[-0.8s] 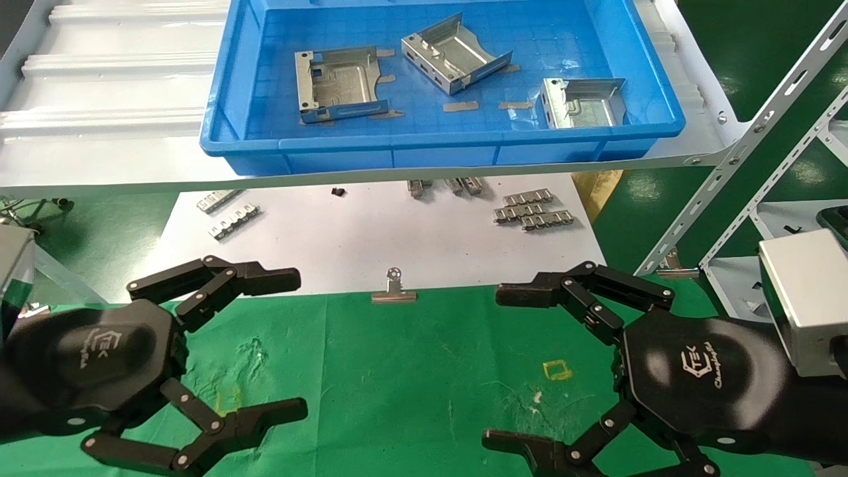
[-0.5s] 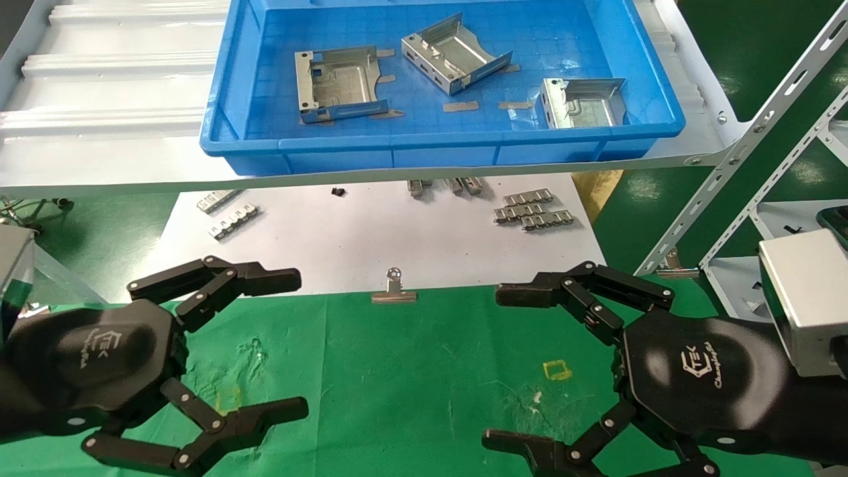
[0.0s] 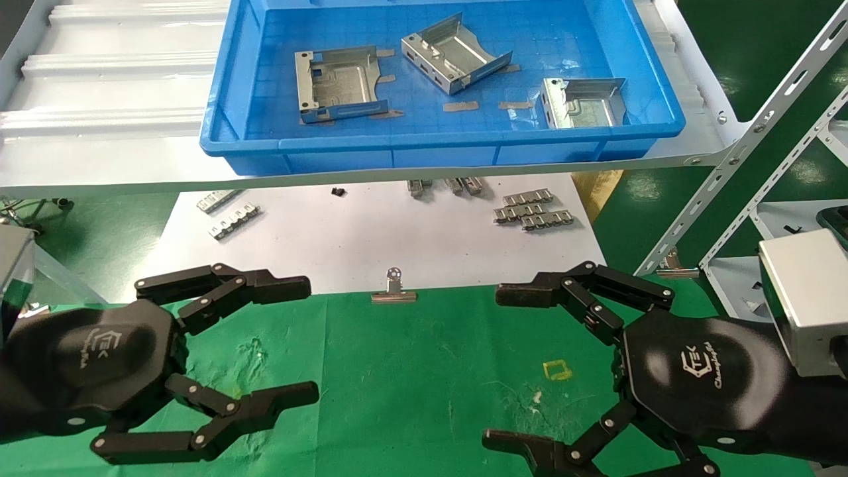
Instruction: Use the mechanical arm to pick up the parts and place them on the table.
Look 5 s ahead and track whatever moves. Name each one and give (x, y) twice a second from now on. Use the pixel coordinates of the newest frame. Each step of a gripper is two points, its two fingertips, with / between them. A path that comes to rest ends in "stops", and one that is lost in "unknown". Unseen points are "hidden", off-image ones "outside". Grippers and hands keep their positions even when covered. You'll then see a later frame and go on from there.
silver metal bracket: (453, 54) (453, 54) (453, 54) (453, 54) (453, 54) (453, 54) (454, 11) (479, 0) (468, 125) (510, 255) (581, 348)
robot's left gripper: (280, 399)/(279, 307) (291, 376)/(289, 323) (295, 355)/(295, 340) (295, 350)/(295, 345) (295, 350)/(295, 345) (295, 350)/(295, 345) (295, 350)/(295, 345) (295, 351)/(295, 344) (294, 366)/(293, 331) (284, 392)/(283, 312) (274, 407)/(274, 303)
robot's right gripper: (488, 456)/(494, 335) (453, 346)/(471, 250) (393, 100)/(436, 58) (408, 76)/(453, 50) (415, 82)/(452, 62) (416, 77)/(434, 67) (415, 19)/(423, 17) outside (439, 131)/(445, 125) (492, 333)/(496, 324) (556, 380)/(561, 376)

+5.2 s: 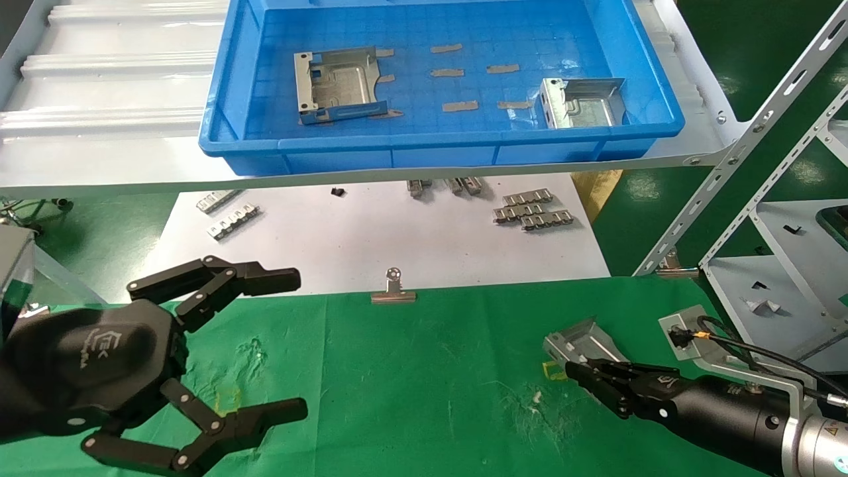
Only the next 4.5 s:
silver metal bracket: (587, 354) (570, 355) stops
robot's right gripper: (564, 379)/(570, 376) (550, 383)/(556, 381) (540, 379)/(547, 378) (531, 346)/(543, 347) (484, 354)/(509, 332) (486, 404)/(510, 346) (483, 402)/(508, 338) (480, 407)/(501, 330) (480, 420)/(496, 328) (484, 443)/(494, 331)

